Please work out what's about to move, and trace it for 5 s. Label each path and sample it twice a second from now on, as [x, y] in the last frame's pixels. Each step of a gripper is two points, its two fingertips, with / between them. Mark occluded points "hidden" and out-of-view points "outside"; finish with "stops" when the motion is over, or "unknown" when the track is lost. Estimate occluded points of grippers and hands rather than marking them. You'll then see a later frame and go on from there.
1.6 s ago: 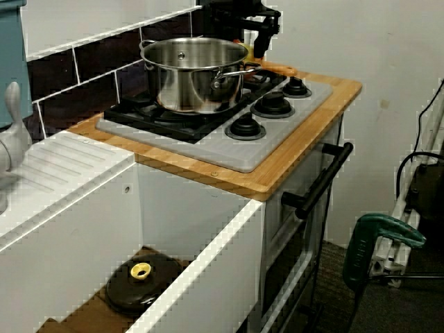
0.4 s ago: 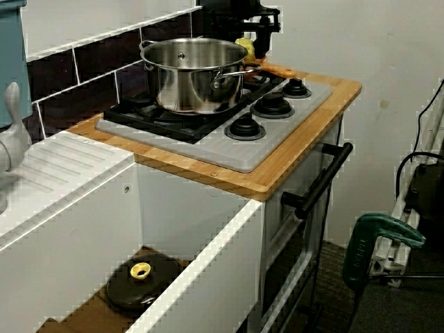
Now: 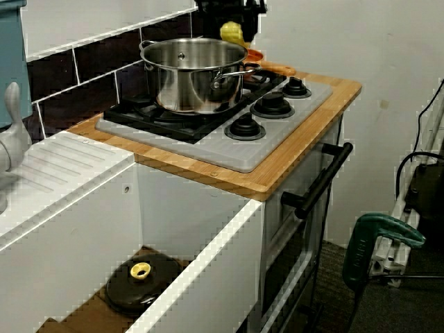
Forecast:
yellow toy corn: [234, 35] hidden hidden hidden hidden [207, 76] hidden hidden hidden hidden hidden
black robot gripper: [219, 40]/[248, 42] outside outside outside outside outside [161, 15]/[196, 17] outside outside outside outside

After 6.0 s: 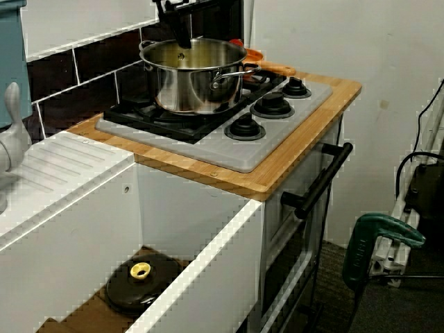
stainless steel pot: [194, 75] [194, 75] [194, 75] [194, 75] [194, 75] [194, 75] [194, 75] [194, 75] [190, 73] [185, 71] [180, 69]
black robot gripper: [186, 48]/[223, 37] [189, 49]/[223, 37] [193, 51]/[222, 38] [197, 52]/[224, 39] [201, 54]/[225, 40] [204, 55]/[228, 41] [207, 56]/[231, 43] [210, 57]/[234, 45] [210, 57]/[231, 47] [210, 58]/[226, 49] [209, 58]/[222, 51]

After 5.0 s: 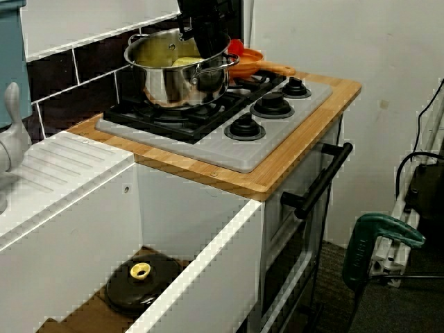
yellow toy corn: [189, 66] [178, 68] hidden hidden hidden hidden hidden hidden hidden hidden hidden
stainless steel pot: [180, 69] [169, 71] [167, 74] [167, 76] [167, 76] [167, 76] [168, 76] [170, 75] stops
black robot gripper: [209, 58]/[222, 51] [200, 59]/[212, 52] [193, 64]/[213, 53] [189, 68]/[217, 53] [190, 64]/[218, 50] [192, 60]/[219, 46] [196, 51]/[226, 40] [200, 41]/[234, 33] [205, 31]/[242, 26] [212, 29]/[250, 25] [220, 32]/[258, 30]

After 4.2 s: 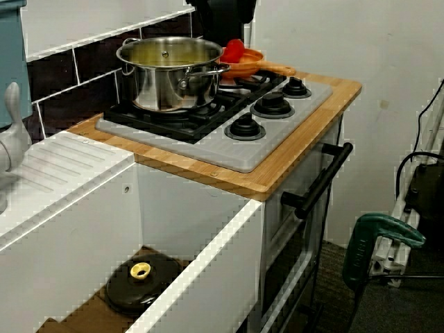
black robot gripper: [207, 26]/[245, 23] [215, 30]/[253, 27] [223, 34]/[261, 31] [224, 48]/[255, 40] [224, 61]/[249, 49] [221, 57]/[247, 45] [219, 53]/[244, 40] [217, 45]/[247, 34] [216, 34]/[252, 26] [229, 33]/[263, 24] [241, 33]/[275, 23]

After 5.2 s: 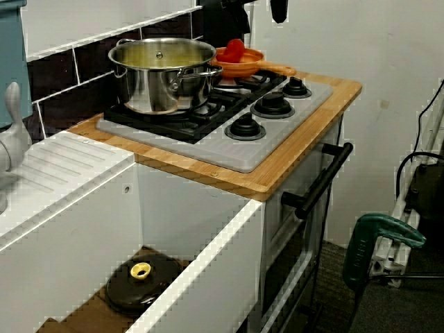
black robot gripper: [246, 33]/[280, 22] [240, 35]/[274, 31] [234, 35]/[268, 35] [227, 31]/[263, 32] [223, 34]/[259, 35] [219, 39]/[254, 39] [215, 43]/[250, 44] [213, 47]/[248, 48] [213, 50]/[248, 51] [214, 53]/[247, 53] [218, 53]/[241, 53]

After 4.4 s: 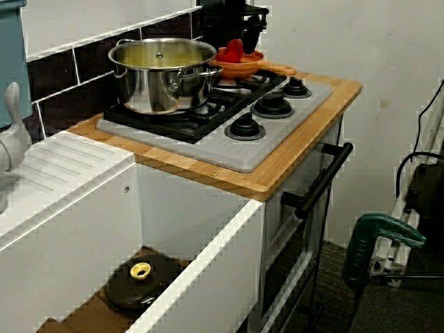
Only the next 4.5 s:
black robot gripper: [214, 53]/[248, 53] [217, 53]/[242, 53] [221, 53]/[237, 53] [219, 53]/[238, 54] [215, 53]/[244, 55] [212, 54]/[247, 57] [213, 56]/[245, 58] [214, 58]/[243, 60] [215, 59]/[241, 61] [216, 60]/[238, 62]

